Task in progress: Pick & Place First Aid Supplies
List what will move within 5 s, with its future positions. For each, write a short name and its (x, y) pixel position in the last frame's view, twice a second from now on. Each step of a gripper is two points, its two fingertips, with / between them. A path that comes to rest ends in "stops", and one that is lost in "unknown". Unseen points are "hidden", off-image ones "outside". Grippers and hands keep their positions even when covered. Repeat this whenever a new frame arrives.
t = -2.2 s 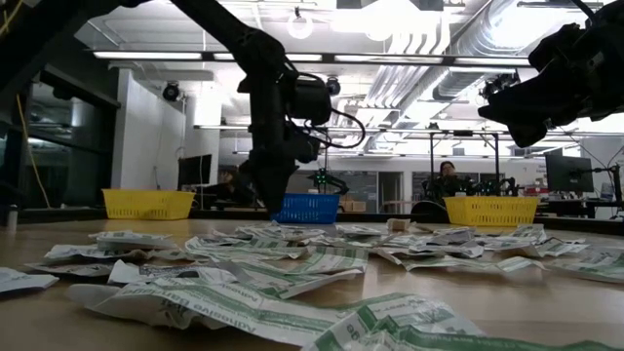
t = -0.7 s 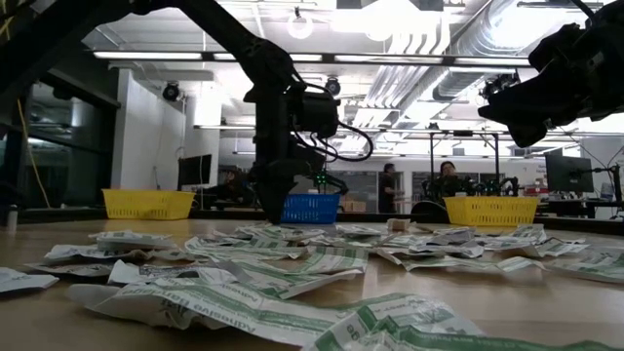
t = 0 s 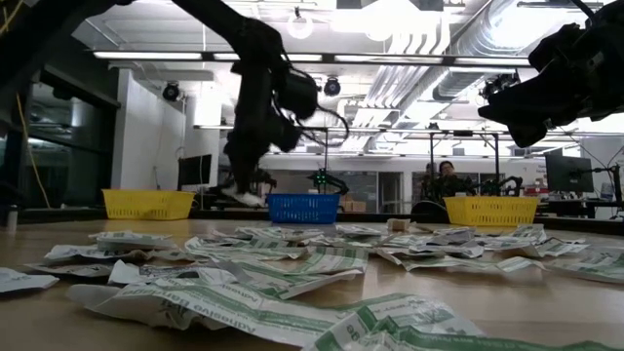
small white bandage packet: (244, 198) (209, 178) (170, 174) (160, 182) (162, 187) hidden hidden hidden hidden hidden hidden
robot's left gripper: (242, 176)/(242, 176) (204, 155)/(204, 155) (163, 152)/(163, 152) (153, 164)/(153, 164) (154, 168)/(155, 168) (156, 162)/(163, 165) (183, 147)/(189, 149) (220, 144)/(225, 144) (275, 151)/(278, 149) (302, 184)/(307, 182) (326, 200)/(334, 197)

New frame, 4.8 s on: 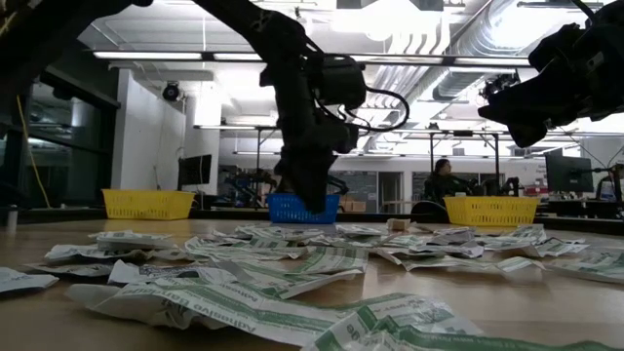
small white bandage packet: (352, 230) (352, 230) (352, 230) (352, 230) (353, 230) (354, 230) (349, 227) (328, 208) (296, 186) (257, 174) (208, 173)
robot's left gripper: (317, 198)/(323, 195) (335, 205)/(345, 200) (334, 205)/(344, 200) (333, 210)/(343, 205) (341, 214)/(351, 208) (338, 225)/(348, 219) (339, 224)/(339, 224) (324, 191)/(324, 191) (286, 159)/(286, 159) (247, 149)/(247, 149) (200, 152)/(200, 152)

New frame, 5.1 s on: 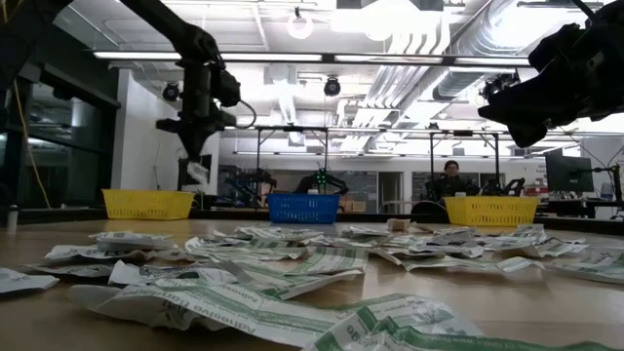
small white bandage packet: (198, 173) (167, 175) (168, 184) (173, 190) hidden hidden hidden hidden hidden hidden hidden
robot's left gripper: (191, 152)/(191, 152) (157, 149)/(157, 149) (164, 168)/(164, 168) (169, 171)/(172, 172) (195, 160)/(200, 161) (237, 154)/(239, 150) (243, 190)/(244, 183) (244, 215)/(247, 203) (246, 228)/(249, 211) (230, 227)/(234, 209) (220, 226)/(224, 209)

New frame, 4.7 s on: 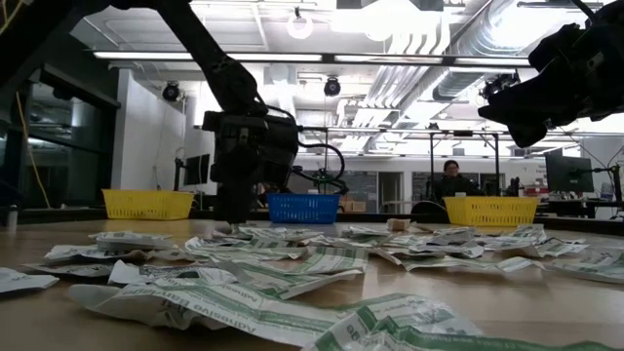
green-and-white bandage packet: (235, 235) (233, 234) (228, 224) (249, 187) (276, 173) (296, 181) (297, 189) (292, 194) hidden hidden hidden
robot's left gripper: (225, 227)/(229, 209) (219, 225)/(222, 214) (219, 212)/(219, 212) (229, 147)/(229, 147) (273, 142)/(273, 142) (285, 161)/(285, 161) (287, 169)/(287, 169) (284, 172)/(291, 164) (261, 166)/(270, 160) (230, 186)/(241, 178) (225, 207)/(238, 198)

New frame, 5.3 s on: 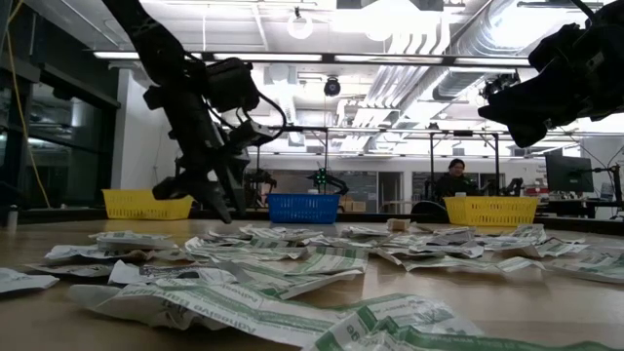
green-and-white bandage packet: (267, 233) (267, 233) (267, 233) (267, 233) (269, 233) (277, 214) (289, 180) (291, 175) (296, 183) hidden hidden
robot's left gripper: (231, 207)/(245, 198) (240, 217)/(254, 208) (245, 216)/(259, 207) (251, 224)/(265, 214) (252, 224)/(252, 224) (262, 191)/(262, 191) (263, 164)/(263, 164) (265, 155)/(265, 155) (282, 173)/(282, 173) (282, 183)/(283, 183) (277, 183)/(288, 179)

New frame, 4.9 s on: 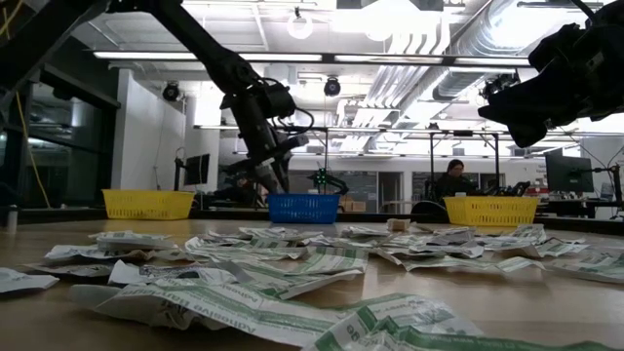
robot's left gripper: (277, 186)/(287, 181) (277, 164)/(284, 154) (286, 151)/(277, 140) (287, 158)/(270, 149) (278, 194)/(270, 193) (274, 204)/(266, 204) (271, 214)/(262, 214) (258, 229)/(253, 230) (251, 235)/(251, 235) (260, 214)/(260, 214) (274, 196)/(274, 196)

